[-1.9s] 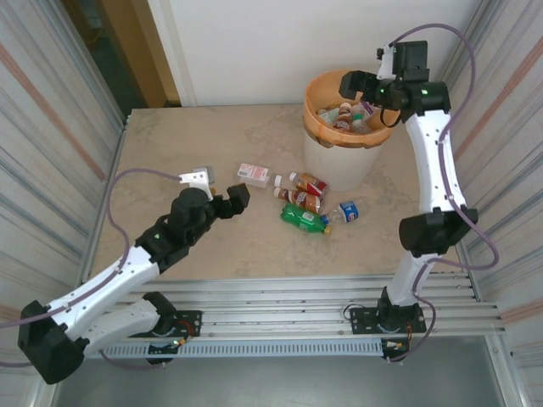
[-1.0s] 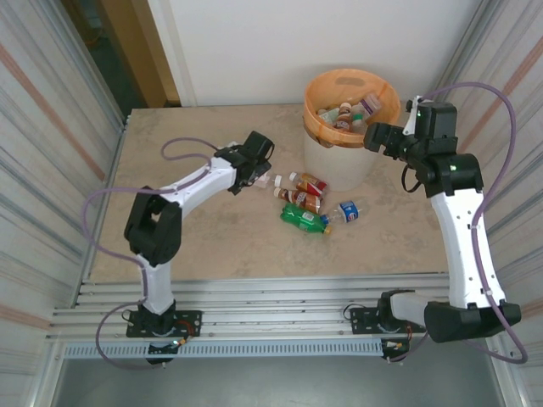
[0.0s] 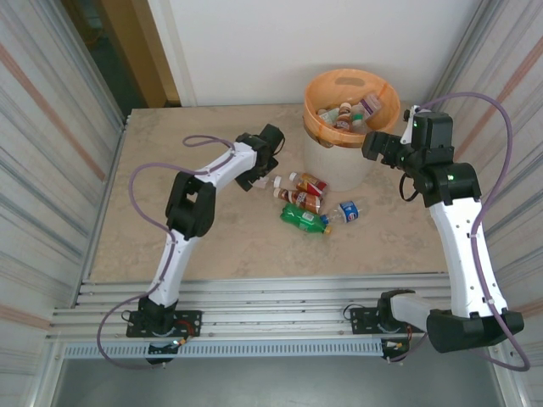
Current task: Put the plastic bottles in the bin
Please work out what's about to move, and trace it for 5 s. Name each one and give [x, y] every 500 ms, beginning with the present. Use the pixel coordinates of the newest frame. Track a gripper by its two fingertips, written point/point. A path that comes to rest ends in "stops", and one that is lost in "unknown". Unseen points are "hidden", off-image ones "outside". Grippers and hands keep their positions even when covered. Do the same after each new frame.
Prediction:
clear bottle with pink label: [259, 176] [252, 181] [241, 178] [216, 164] [208, 188] [221, 202] [242, 212] [261, 203] [279, 178] [297, 153] [318, 126]
green soda bottle: [304, 220] [301, 226] [293, 241] [288, 251] [291, 242] [294, 237] [297, 234] [296, 235] [293, 240] [290, 245] [291, 245]
robot's left gripper: [247, 183]/[265, 168] [243, 189]/[259, 177] [235, 188]/[248, 178] [202, 170]/[220, 159] [194, 195]/[213, 188] [222, 206]/[239, 212] [244, 210]/[257, 224] [260, 210]/[272, 227] [262, 205]/[276, 226] [254, 192]/[275, 220] [249, 190]/[271, 217]
robot's right gripper: [373, 141]/[407, 149] [370, 140]/[405, 147] [368, 141]/[402, 147] [301, 211]/[330, 196] [286, 251]/[312, 234] [284, 233]/[310, 224] [275, 201]/[295, 200] [268, 200]/[284, 201] [268, 203]/[277, 204] [292, 167]/[301, 169] [372, 86]/[381, 93]

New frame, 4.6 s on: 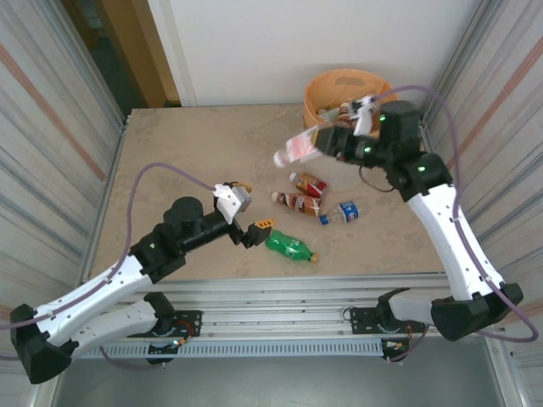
clear bottle with pink label: [301, 147] [324, 119] [347, 92] [339, 92] stops
green soda bottle: [289, 247] [291, 244] [293, 241] [294, 239] [293, 241] [293, 240] [294, 238] [294, 237] [294, 239] [289, 227] [283, 211]
robot's left gripper: [252, 191]/[273, 219] [248, 189]/[271, 216] [248, 189]/[272, 214] [249, 190]/[273, 214] [247, 189]/[272, 212] [240, 186]/[267, 206] [204, 193]/[235, 196] [190, 203]/[220, 199] [189, 205]/[218, 200] stops
robot's right gripper: [314, 138]/[323, 141] [377, 81]/[385, 88] [358, 83]/[365, 91] [351, 76]/[366, 90] [366, 80]/[388, 91] [338, 142]/[367, 143] [299, 230]/[327, 215] [288, 248]/[312, 230] [284, 248]/[303, 233] [284, 246]/[295, 236] [274, 212]/[288, 202]

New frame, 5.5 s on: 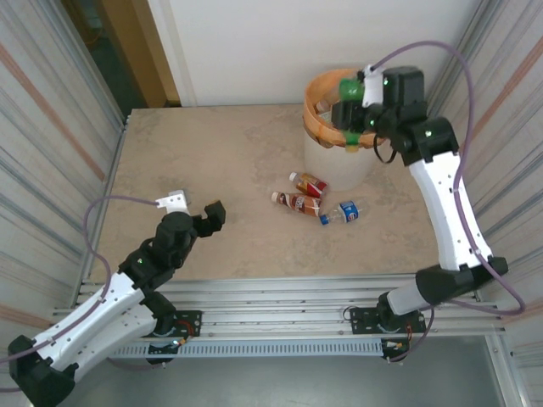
green soda bottle: [350, 111] [348, 86] [339, 97] [333, 101] [328, 104] stops
clear bottle with blue label: [343, 213] [343, 213] [343, 213] [343, 213] [343, 213] [343, 213] [343, 213] [343, 213] [346, 214] [352, 214] [362, 193]
robot's right gripper: [337, 110]/[355, 108] [337, 84]/[354, 83] [326, 96]/[343, 96] [321, 96]/[347, 96] [349, 112]/[382, 115] [365, 186]/[394, 199] [348, 209]/[373, 226] [337, 208]/[360, 224] [336, 206]/[358, 221] [344, 210]/[358, 220] [358, 201]/[372, 211]

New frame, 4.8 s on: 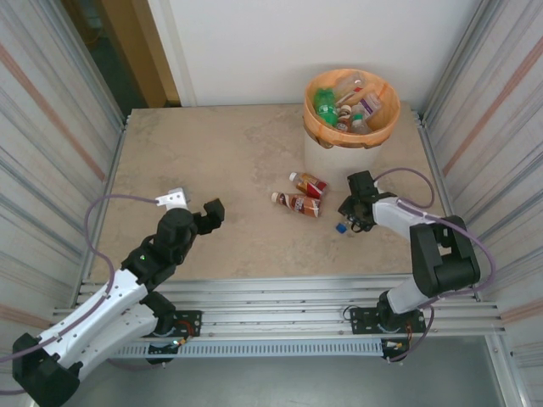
clear bottle with blue label: [356, 213] [371, 162] [386, 112] [382, 106] [374, 111] [365, 117] stops
robot's left gripper: [187, 208]/[216, 201] [187, 208]/[216, 201] [187, 209]/[216, 202] [187, 208]/[215, 201] [187, 208]/[215, 201] [187, 208]/[215, 201] [186, 211]/[214, 203] [184, 215]/[211, 205] [184, 218]/[210, 208] [180, 217]/[206, 206] [178, 219]/[203, 207]
robot's right gripper: [347, 210]/[361, 219] [380, 174]/[396, 184] [385, 110]/[403, 117] [368, 86]/[385, 93] [360, 103]/[378, 110] [358, 99]/[382, 108] [331, 121]/[359, 121] [290, 210]/[315, 196] [293, 214]/[316, 198] [287, 211]/[307, 195] [288, 217]/[303, 203]

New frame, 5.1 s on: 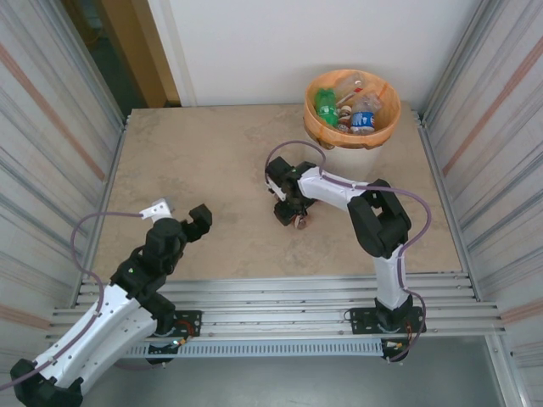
clear bottle with blue label: [363, 118] [363, 118] [363, 118] hidden [363, 118] [363, 119] [369, 119] [373, 119] stops
brown coffee bottle: [290, 210] [283, 214] [277, 173] [346, 99] [356, 82] [354, 102] [351, 111] stops
robot's right gripper: [287, 218]/[301, 206] [280, 223]/[291, 213] [273, 187]/[286, 177] [336, 112]/[354, 110] [347, 94]/[365, 93] [342, 105]/[366, 103] [344, 108]/[364, 106] [321, 123]/[347, 115] [292, 192]/[320, 174] [297, 201]/[322, 185] [293, 196]/[316, 179]

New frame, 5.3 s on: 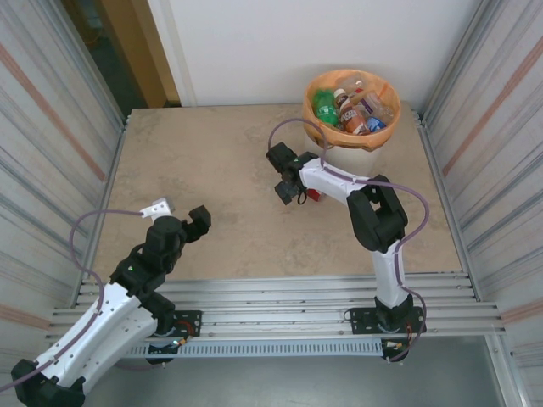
tea bottle with red label: [306, 186] [305, 188] [300, 191] [295, 194] [289, 195] [287, 159] [360, 98] [373, 90] [375, 93] stops
robot's right gripper: [291, 193]/[313, 176] [294, 192]/[313, 178] [287, 198]/[304, 186] [288, 199]/[308, 185] [286, 205]/[301, 196] [267, 191]/[280, 180] [345, 104]/[366, 102] [371, 94]/[389, 96] [365, 105]/[389, 107] [367, 103]/[393, 105] [374, 90]/[392, 91]

